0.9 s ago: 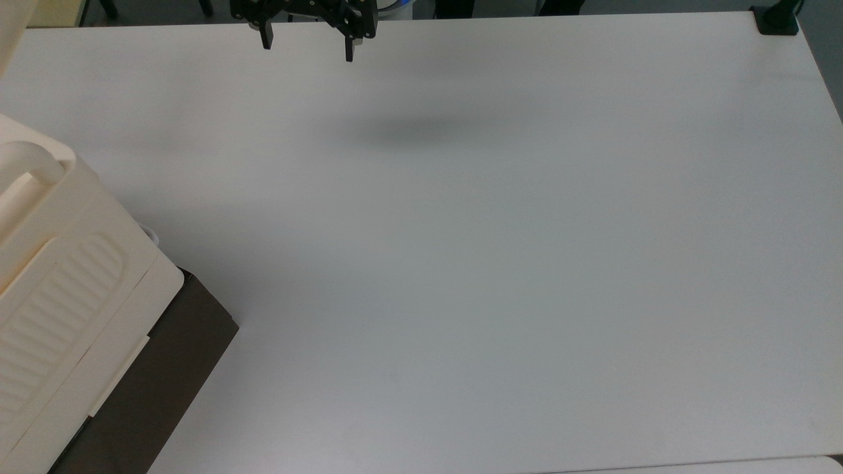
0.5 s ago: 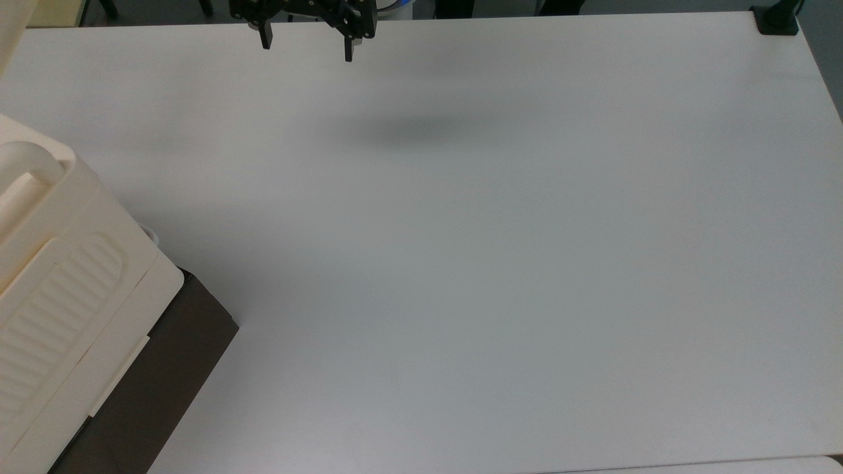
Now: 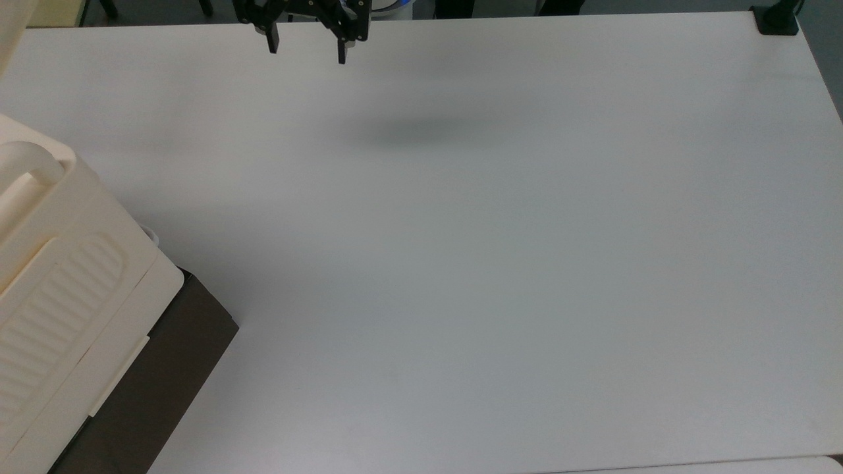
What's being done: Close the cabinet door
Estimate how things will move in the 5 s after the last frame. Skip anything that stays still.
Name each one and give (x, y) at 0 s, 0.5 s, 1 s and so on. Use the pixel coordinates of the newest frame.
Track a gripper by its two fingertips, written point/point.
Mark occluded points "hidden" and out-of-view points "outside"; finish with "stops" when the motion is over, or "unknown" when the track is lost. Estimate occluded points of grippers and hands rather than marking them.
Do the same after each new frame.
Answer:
cream cabinet door: (12, 29) (12, 29) (12, 29) (12, 29) (12, 29) (12, 29) (12, 29) (26, 40) (72, 86) (67, 149) hidden
gripper: (278, 49)/(342, 58) (306, 59)/(307, 59) (241, 36)/(241, 36) outside outside outside outside outside outside outside outside

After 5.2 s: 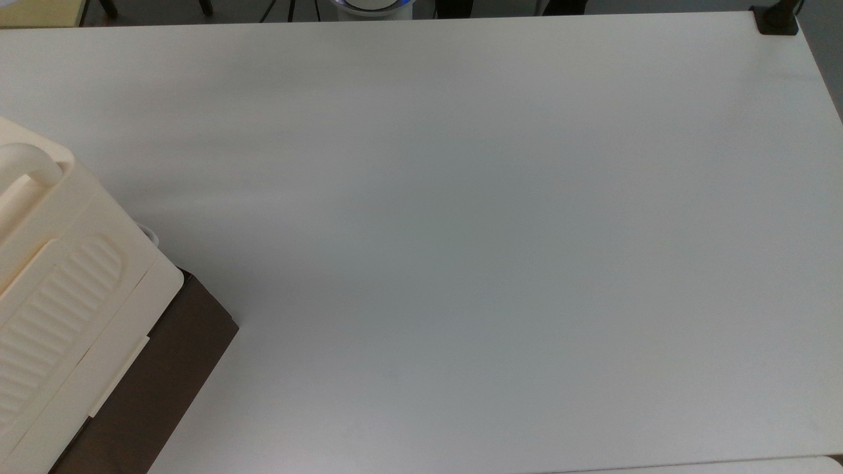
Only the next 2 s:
gripper: outside outside (179, 97)/(180, 97) (300, 75)/(301, 75) (294, 75)/(316, 77)

